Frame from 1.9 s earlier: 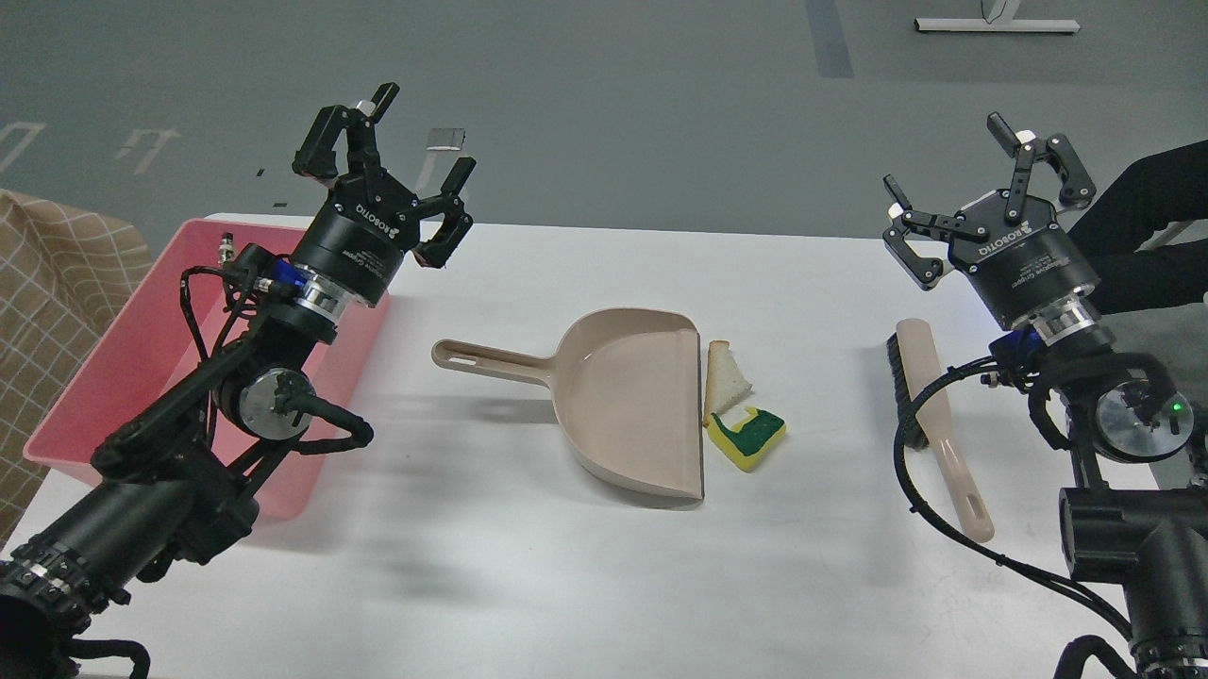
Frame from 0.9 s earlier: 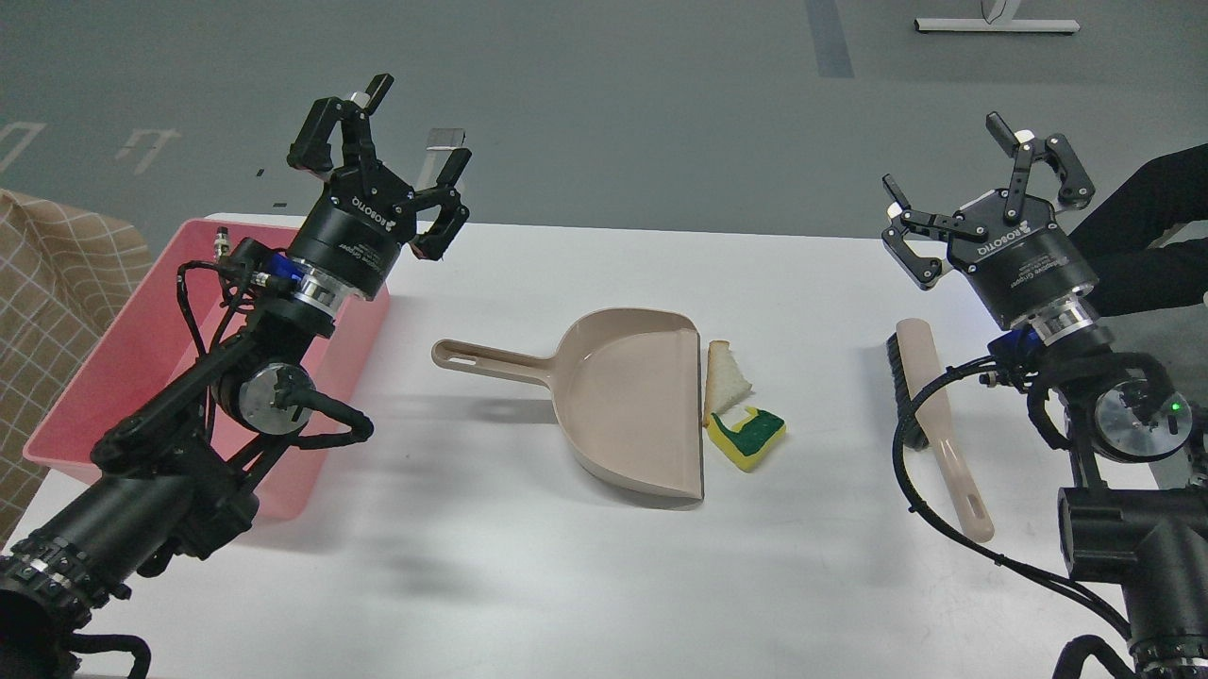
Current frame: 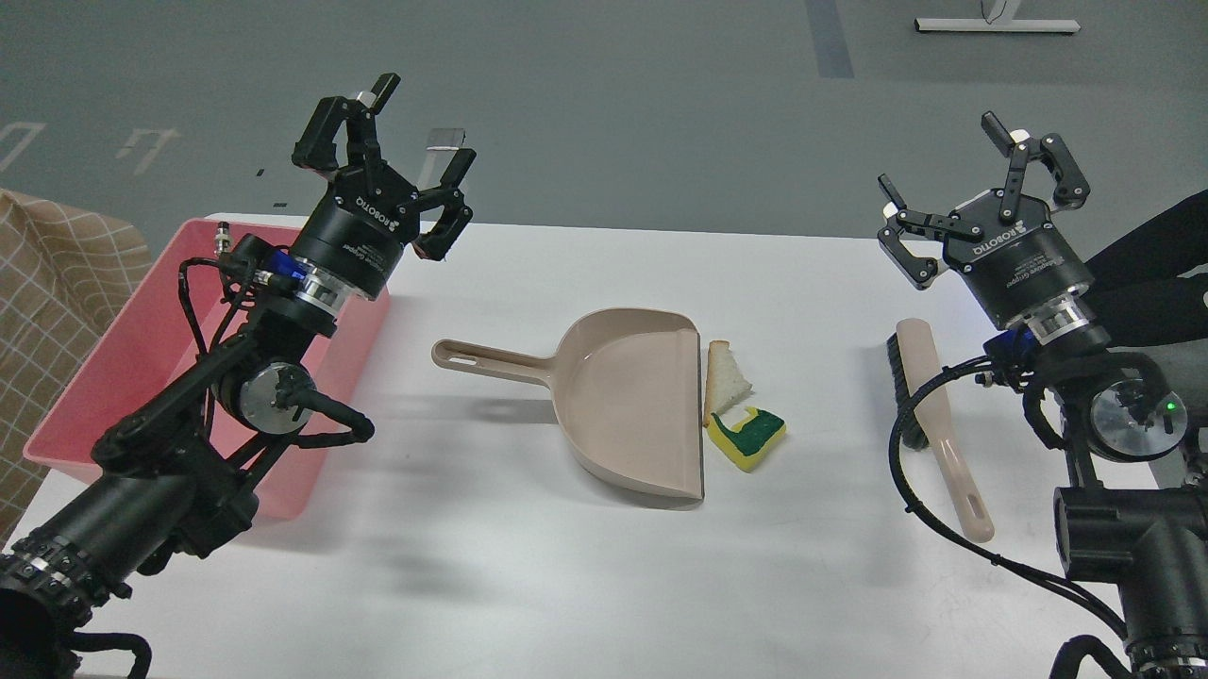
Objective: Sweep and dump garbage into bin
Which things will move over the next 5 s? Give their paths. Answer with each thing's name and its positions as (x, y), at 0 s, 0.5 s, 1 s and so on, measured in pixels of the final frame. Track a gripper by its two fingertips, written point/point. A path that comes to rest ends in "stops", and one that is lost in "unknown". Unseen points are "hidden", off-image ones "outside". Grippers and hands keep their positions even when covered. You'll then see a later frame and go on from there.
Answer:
robot's left gripper: (390, 76)/(462, 144) (394, 76)/(465, 144) (403, 68)/(470, 138) (414, 44)/(474, 118) (424, 101)/(453, 170) (442, 221)/(438, 275) (440, 281)/(431, 334) (471, 333)/(459, 385) (496, 351)/(480, 399) (490, 337)/(471, 379) (489, 320)/(474, 352)

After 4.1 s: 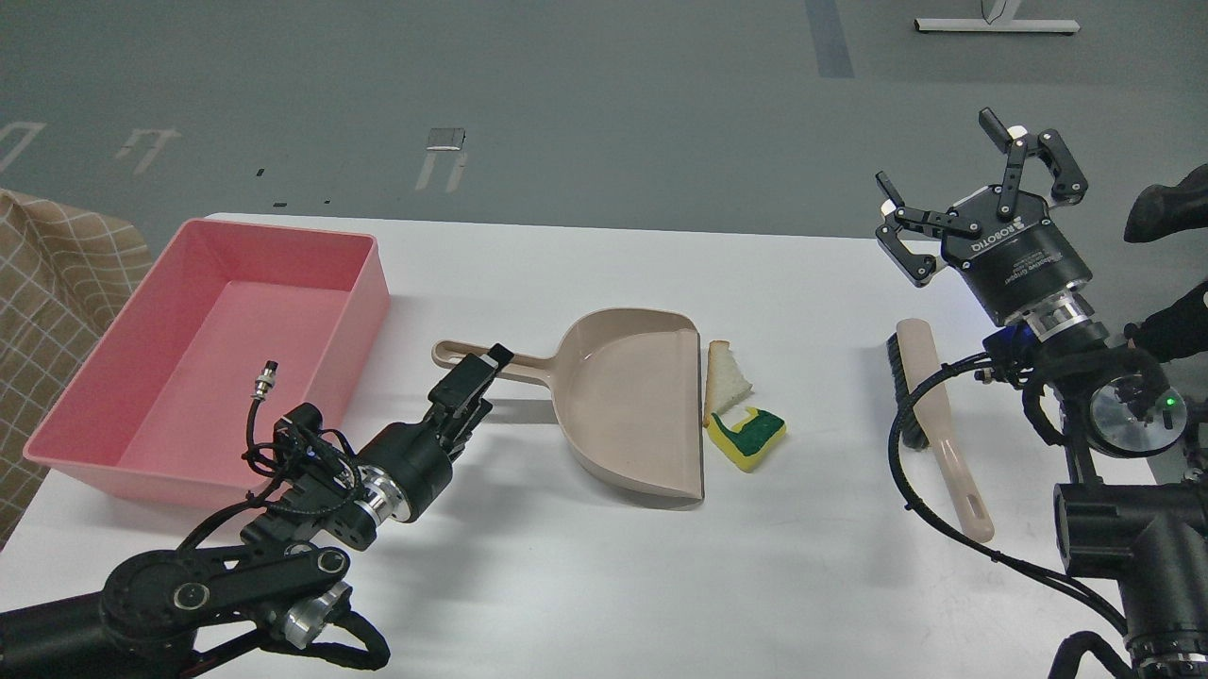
robot's left gripper: (500, 345)/(483, 393) (487, 330)/(469, 370) (492, 320)/(478, 350) (513, 328)/(503, 351) (512, 333)/(503, 353) (508, 338)/(506, 343) stops
robot's right gripper: (984, 116)/(888, 171) (985, 111)/(888, 167) (985, 110)/(888, 166) (985, 108)/(888, 164) (985, 108)/(888, 164) (984, 110)/(887, 166) (989, 112)/(893, 171) (981, 124)/(917, 210) (1005, 134)/(1002, 222) (991, 216)/(1031, 278) (958, 336)/(1026, 367)

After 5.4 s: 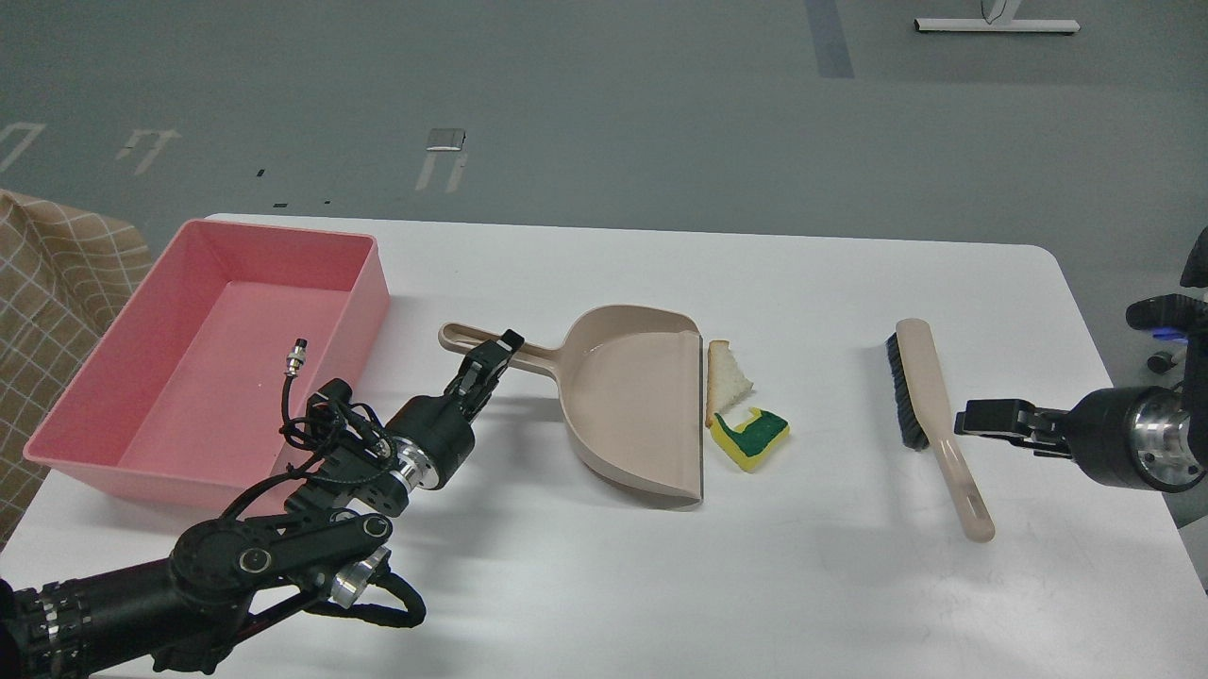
beige hand brush: (936, 419) (936, 419) (936, 419) (936, 419) (936, 419) (938, 419) (929, 413) (901, 413) (872, 417) (826, 430) (770, 442)
yellow and green sponge: (751, 438) (751, 438) (751, 438) (751, 438) (751, 438) (751, 438) (751, 438) (751, 438) (751, 438) (744, 437) (704, 436)
robot's right gripper: (956, 424)/(1028, 446) (944, 457)/(1002, 475) (935, 456)/(990, 473) (926, 464)/(970, 477) (932, 469)/(970, 480) (940, 473)/(960, 479) (941, 470)/(941, 470) (908, 465)/(908, 465) (893, 475)/(893, 475) (837, 491)/(837, 491) (782, 507)/(782, 507)

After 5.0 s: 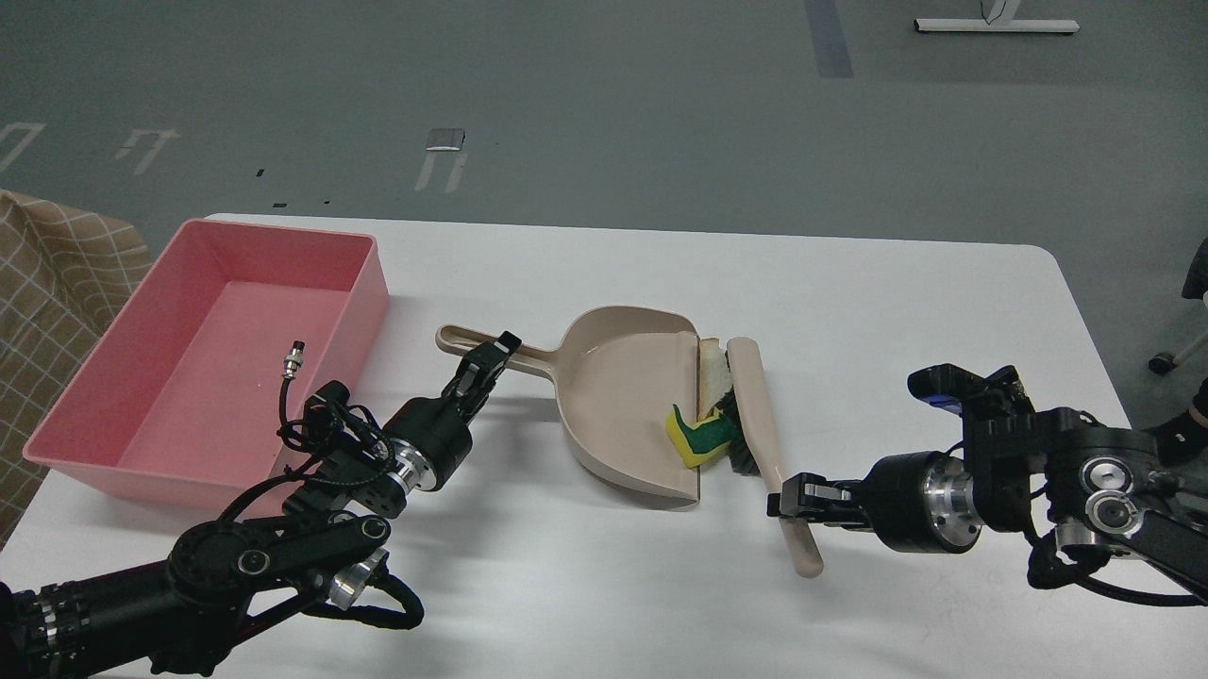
beige dustpan: (611, 392) (611, 391) (611, 391) (608, 389) (605, 384) (598, 346) (588, 314) (568, 287) (532, 255) (470, 225) (420, 217)
beige hand brush: (764, 443) (728, 424) (691, 405) (685, 346) (756, 279) (839, 265) (882, 257) (891, 269) (893, 278) stops
yellow and green sponge: (700, 436) (660, 419) (621, 402) (607, 396) (601, 390) (594, 355) (586, 325) (567, 299) (533, 269) (475, 240) (425, 232)
triangular bread slice: (715, 377) hidden hidden (662, 375) (659, 367) (647, 329) (637, 297) (620, 270) (589, 238) (533, 209) (487, 203)
robot's left gripper: (507, 339)/(507, 339) (506, 338)/(506, 338) (508, 337)/(508, 337) (506, 334)/(506, 334) (498, 327)/(498, 327) (484, 298)/(484, 298) (468, 271)/(468, 271) (452, 247)/(452, 247) (404, 211)/(404, 211) (333, 176)/(333, 176) (282, 164)/(282, 164)
robot's right gripper: (777, 508)/(777, 508) (720, 501)/(720, 501) (691, 486)/(691, 486) (689, 424)/(689, 424) (760, 347)/(760, 347) (838, 338)/(838, 338) (873, 328)/(873, 328) (883, 337)/(883, 337) (881, 347)/(881, 347) stops

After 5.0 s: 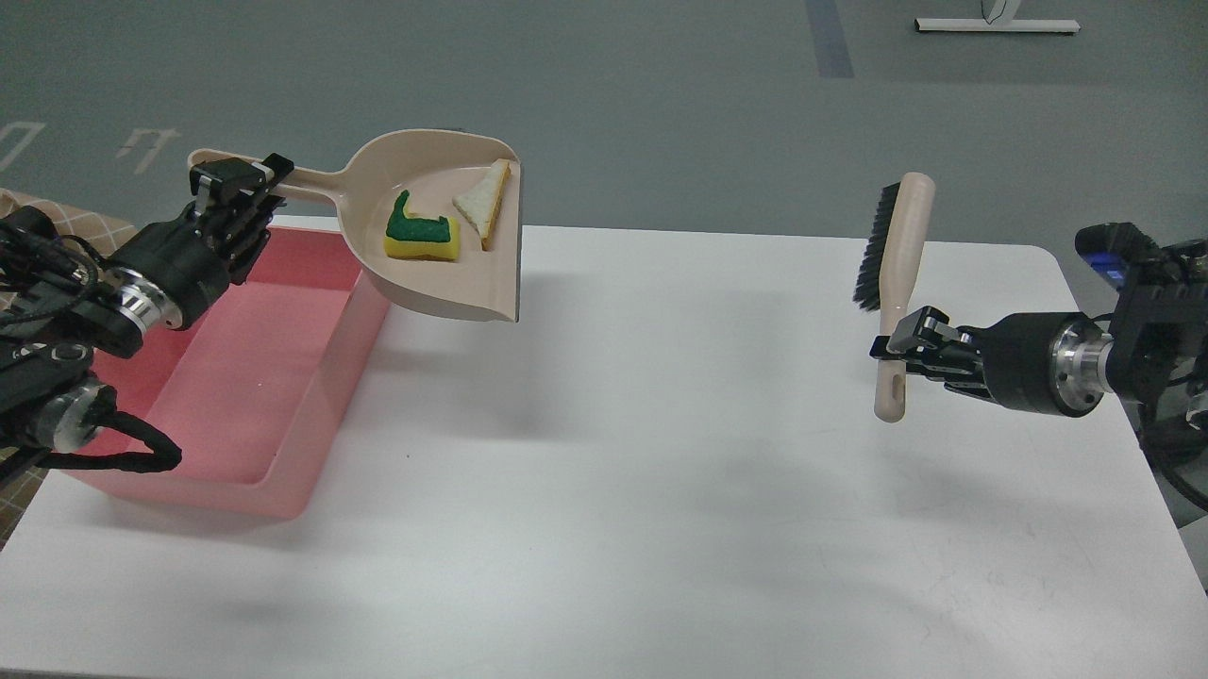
beige dustpan: (415, 217) (368, 213) (315, 206) (235, 224) (172, 249) (137, 271) (127, 274) (144, 274) (186, 211) (232, 140) (292, 88)
yellow and green sponge: (421, 232) (376, 228) (327, 223) (254, 243) (195, 268) (161, 292) (162, 298) (179, 302) (210, 334) (246, 368) (276, 396)
triangular bread slice: (483, 204) (440, 200) (391, 194) (320, 217) (261, 241) (227, 267) (221, 273) (251, 277) (269, 306) (287, 332) (302, 355)
robot's left gripper: (276, 163)/(276, 163) (220, 153)/(220, 153) (160, 144)/(160, 144) (75, 161)/(75, 161) (6, 181)/(6, 181) outside outside outside outside outside outside

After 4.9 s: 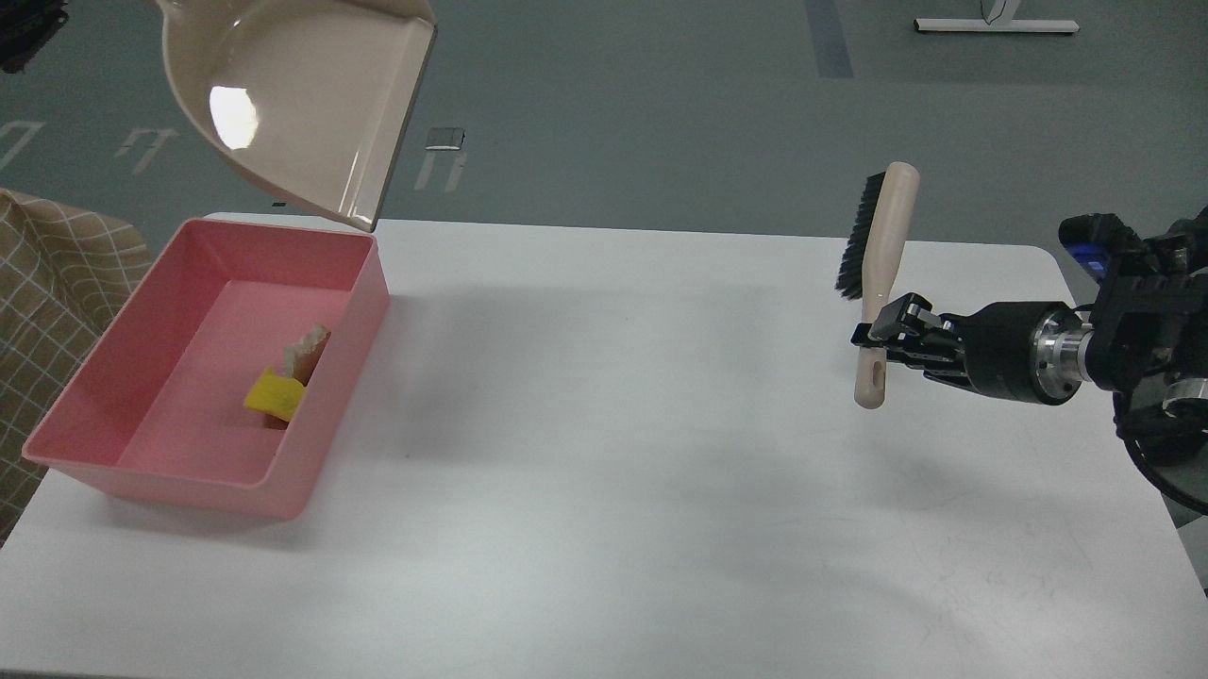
beige dustpan: (270, 81) (398, 122) (499, 172) (555, 230) (587, 288) (603, 329) (603, 349) (601, 364) (597, 366) (605, 367) (606, 371)
beige hand brush: (878, 270) (879, 271) (880, 273) (881, 279) (885, 318) (891, 328) (909, 333) (896, 338) (885, 345) stops
robot's left gripper: outside outside (373, 84)/(373, 84) (432, 164)/(432, 164) (466, 226)/(466, 226) (493, 277)/(493, 277) (498, 300)/(498, 300) (496, 315)/(496, 315) (492, 312)/(492, 312) (504, 301)/(498, 330) (506, 293)/(496, 341)
robot's right gripper: (865, 337)/(865, 337) (866, 338)/(866, 338) (867, 339)/(867, 339) (870, 346)/(870, 346) (875, 380)/(875, 380) (881, 393)/(881, 393) (901, 393)/(901, 393) (882, 395)/(882, 395) (872, 404)/(872, 404) stops

